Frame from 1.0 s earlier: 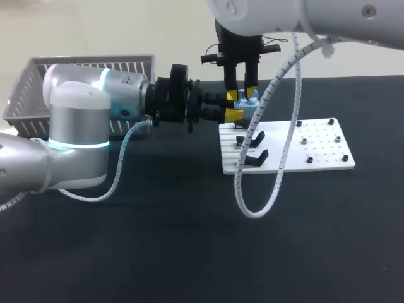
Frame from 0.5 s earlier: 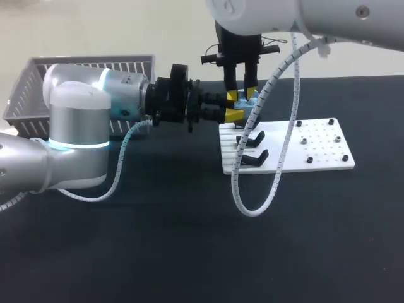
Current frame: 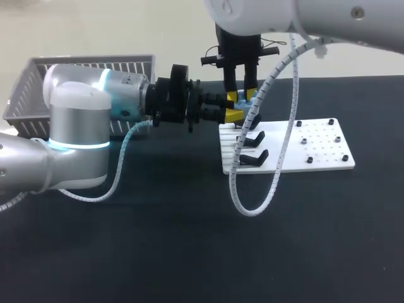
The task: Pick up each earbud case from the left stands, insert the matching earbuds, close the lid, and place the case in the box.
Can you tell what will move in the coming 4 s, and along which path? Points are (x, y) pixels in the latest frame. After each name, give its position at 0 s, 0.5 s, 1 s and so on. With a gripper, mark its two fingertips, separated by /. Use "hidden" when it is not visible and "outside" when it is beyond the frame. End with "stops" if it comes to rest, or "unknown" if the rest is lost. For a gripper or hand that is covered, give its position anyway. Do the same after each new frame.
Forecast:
light blue earbud case: (246, 104) (246, 104) (246, 104) (246, 104) (246, 105) (246, 106) (240, 98) (174, 58) (100, 56)
robot's left gripper: (243, 105)/(242, 115) (243, 105)/(242, 114) (243, 105)/(242, 114) (243, 105)/(242, 114) (243, 105)/(242, 114) (243, 105)/(242, 114) (235, 97)/(235, 106) (166, 58)/(170, 67) (91, 58)/(98, 65)
robot's right gripper: (238, 101)/(246, 100) (223, 90)/(258, 88) (247, 77)/(288, 85) (254, 91)/(295, 99) (251, 96)/(292, 104) (256, 78)/(299, 87) (264, 88)/(309, 101) (269, 91)/(313, 105) (269, 91)/(313, 105)

